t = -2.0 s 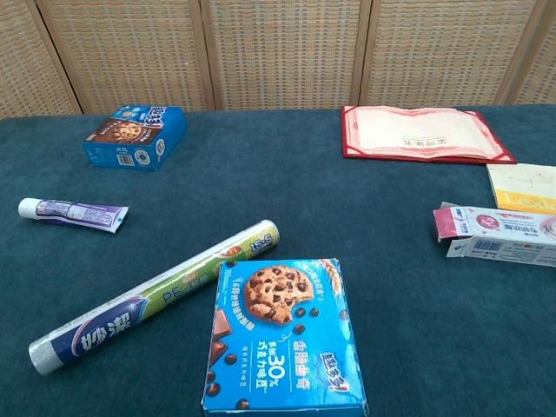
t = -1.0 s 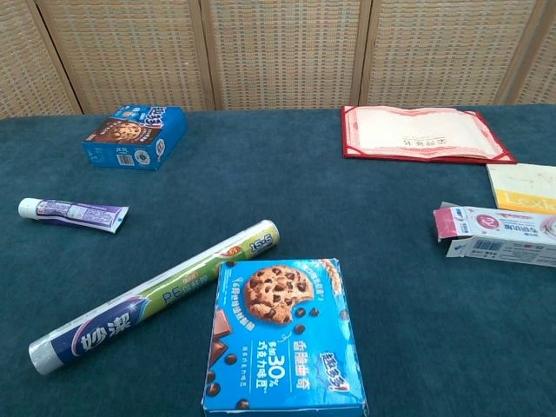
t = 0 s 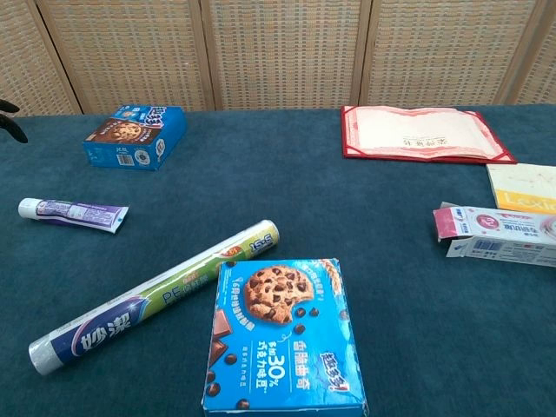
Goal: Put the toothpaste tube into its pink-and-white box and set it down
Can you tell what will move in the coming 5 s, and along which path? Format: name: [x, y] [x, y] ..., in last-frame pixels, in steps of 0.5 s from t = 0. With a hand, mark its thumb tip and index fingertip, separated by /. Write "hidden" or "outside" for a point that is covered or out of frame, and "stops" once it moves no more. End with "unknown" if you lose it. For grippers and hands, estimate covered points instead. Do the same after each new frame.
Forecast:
purple toothpaste tube: [74, 214] [74, 214] [74, 214] [74, 214] [74, 214] [74, 213] [75, 210] [88, 192] [94, 176] [104, 144] [112, 125]
left robot hand: [0, 181]/[25, 141] [0, 191]/[21, 155] [22, 205]/[41, 172] [36, 215]/[54, 185] [42, 222]/[59, 195] [50, 226]/[61, 201] [59, 223]/[57, 201] [73, 200]/[64, 181] [79, 182]/[71, 162] [90, 153]/[81, 132] [97, 133]/[87, 111]

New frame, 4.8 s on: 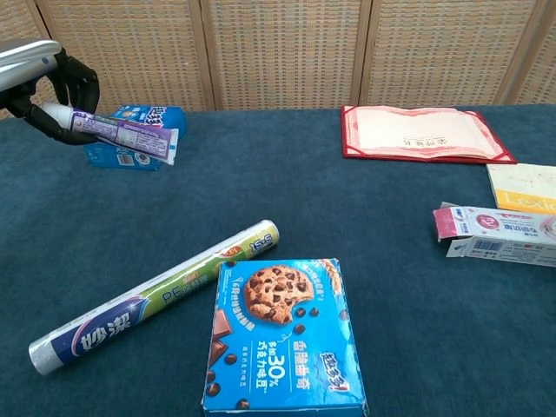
purple toothpaste tube: [110, 130] [115, 116] [104, 106] [109, 111] [112, 121] [112, 120] [113, 118] [128, 110] [163, 104] [202, 114] [216, 121]
pink-and-white toothpaste box: [516, 236] [516, 236] [516, 236] [516, 236] [516, 236] [517, 240] [513, 239] [495, 206] [462, 188] [432, 185] [424, 183]
left robot hand: [96, 139]/[86, 117] [100, 124]/[89, 101] [89, 115]/[78, 91] [94, 119]/[83, 96] [96, 128]/[87, 104] [96, 128]/[87, 104] [99, 126]/[88, 103] [112, 118]/[102, 94] [145, 112]/[136, 86] [183, 124]/[174, 96] [196, 130]/[186, 102]
right robot hand: outside [549, 235]/[506, 129] [539, 236]/[497, 152] [549, 256]/[512, 185] [554, 267]/[524, 203] [545, 265]/[536, 220] [536, 262]/[534, 221] [509, 230]/[508, 187] [470, 215]/[469, 170] [436, 213]/[439, 169] [428, 211]/[432, 167]

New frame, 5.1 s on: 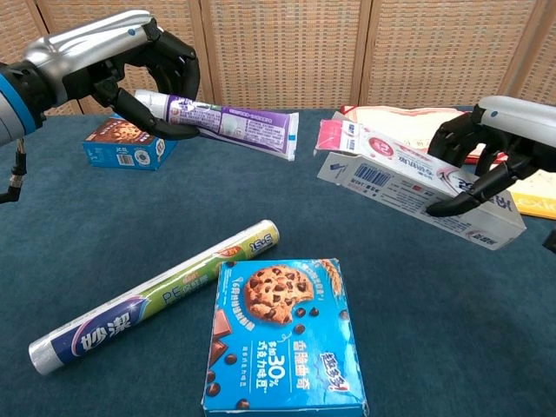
purple toothpaste tube: [217, 122] [231, 121] [240, 122] [226, 123] [235, 129] [247, 111] [254, 118] [267, 127] [285, 134] [310, 139] [320, 135]
pink-and-white toothpaste box: [424, 183] [422, 183] [420, 180] [423, 173] [421, 177] [420, 179] [417, 178] [412, 178] [405, 180] [394, 173] [386, 163]
left robot hand: [197, 131]/[188, 102] [210, 132]/[200, 102] [219, 132]/[209, 102] [205, 133]/[196, 104] [214, 138]/[206, 110] [226, 122]/[215, 93] [232, 130]/[222, 100] [244, 138]/[234, 108] [265, 143]/[255, 112] [289, 149]/[281, 116] [291, 150]/[292, 111]
right robot hand: [427, 210]/[432, 167] [426, 211]/[431, 168] [423, 208]/[428, 164] [426, 201]/[432, 157] [425, 205]/[431, 160] [424, 208]/[429, 162] [420, 206]/[426, 161] [416, 207]/[422, 161] [410, 210]/[414, 163] [400, 204]/[403, 156] [392, 190]/[394, 142]

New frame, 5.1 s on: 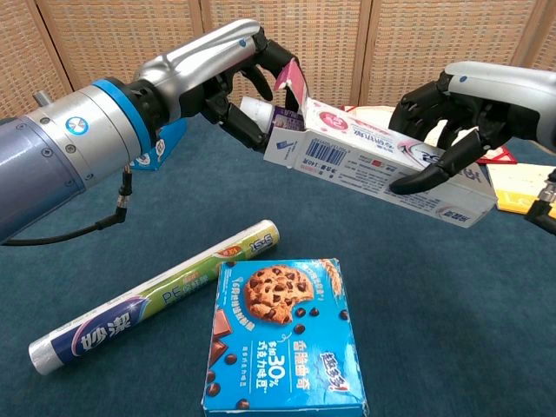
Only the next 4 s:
purple toothpaste tube: [321, 135] [340, 133] [354, 125] hidden hidden hidden hidden hidden hidden
pink-and-white toothpaste box: [384, 161] [387, 150] [407, 138] [458, 136] [498, 124] [518, 184] [528, 228] [516, 260] [516, 260]
left robot hand: [291, 150]/[294, 109] [292, 142]/[297, 75] [268, 104]/[270, 67] [163, 45]/[163, 7] [125, 63]/[125, 26] [96, 101]/[98, 65] [73, 109]/[75, 75] [50, 111]/[53, 76] [8, 156]/[35, 88]
right robot hand: [391, 188]/[393, 140] [394, 178]/[398, 130] [411, 161]/[417, 119] [466, 149]/[475, 113] [504, 138]/[507, 111] [549, 208]/[546, 168] [554, 253]/[554, 212] [554, 274]/[536, 202] [554, 235]/[554, 156]

